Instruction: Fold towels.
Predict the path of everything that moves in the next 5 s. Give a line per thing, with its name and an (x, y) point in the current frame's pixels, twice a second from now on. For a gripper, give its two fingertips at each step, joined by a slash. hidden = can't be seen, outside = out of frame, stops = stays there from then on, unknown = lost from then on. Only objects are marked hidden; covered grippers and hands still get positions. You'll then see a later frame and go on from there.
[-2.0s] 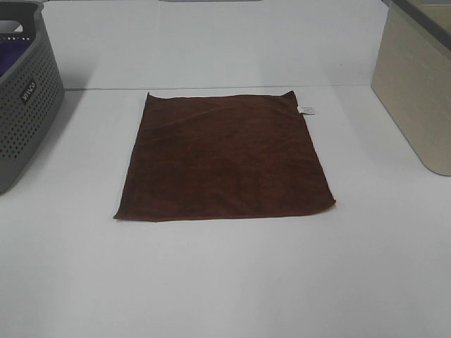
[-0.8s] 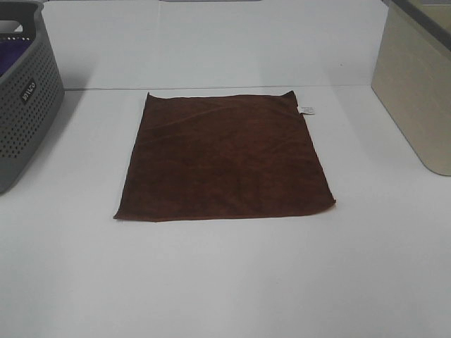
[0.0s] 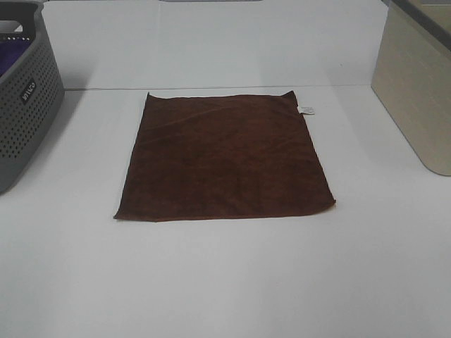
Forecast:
left gripper: outside outside outside outside outside outside (94, 148)/(44, 161) (109, 177)/(63, 193) (125, 184)/(85, 203) (143, 185)/(113, 202) (147, 191)/(127, 203)
right gripper: outside outside outside outside outside outside (424, 113)/(450, 123) (359, 152)/(396, 163) (327, 170)/(356, 183) (319, 177)/(343, 190) (309, 182)/(325, 192)

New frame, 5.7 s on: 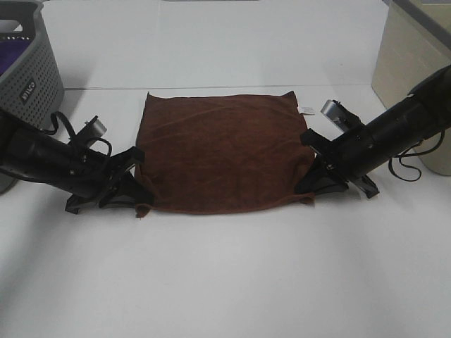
brown towel: (222, 154) (223, 178) (221, 189) (220, 165) (219, 156) (220, 158) (220, 158) (220, 158) (220, 158) (194, 149) (178, 140)
left gripper: (152, 200)/(147, 204) (138, 234)/(133, 239) (132, 228)/(126, 233) (137, 159)/(131, 164) (143, 127)/(137, 131) (153, 135)/(145, 139) (160, 129)/(132, 142) (153, 130)/(115, 144) (153, 144)/(128, 156) (136, 125)/(129, 129) (138, 98)/(133, 101)
right gripper: (297, 189)/(302, 194) (310, 222)/(315, 226) (313, 210)/(318, 214) (305, 139)/(310, 144) (291, 122)/(296, 126) (289, 132)/(295, 136) (286, 128)/(311, 140) (291, 127)/(321, 140) (300, 132)/(331, 144) stops

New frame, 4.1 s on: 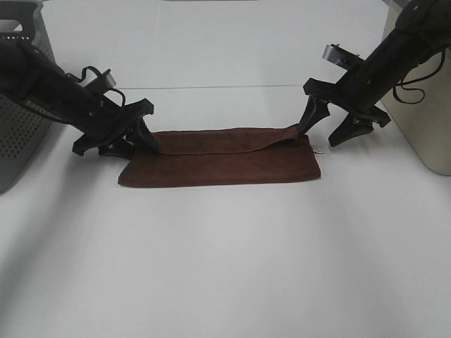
brown towel: (220, 158) (184, 146) (188, 141) (208, 144) (212, 145) stops
left gripper: (158, 148)/(147, 154) (129, 116)/(122, 120) (160, 95)/(156, 98) (227, 106)/(209, 114) (261, 97)/(225, 113) (222, 78)/(182, 92) (184, 77)/(146, 89) (184, 79)/(145, 90) (183, 83)/(144, 94) outside outside
right gripper: (300, 132)/(331, 144) (300, 133)/(331, 144) (299, 133)/(331, 144) (298, 133)/(330, 145) (288, 125)/(318, 141) (247, 100)/(271, 122) (218, 86)/(242, 108) (222, 115)/(244, 137) (256, 123)/(281, 139) (288, 99)/(324, 106) outside

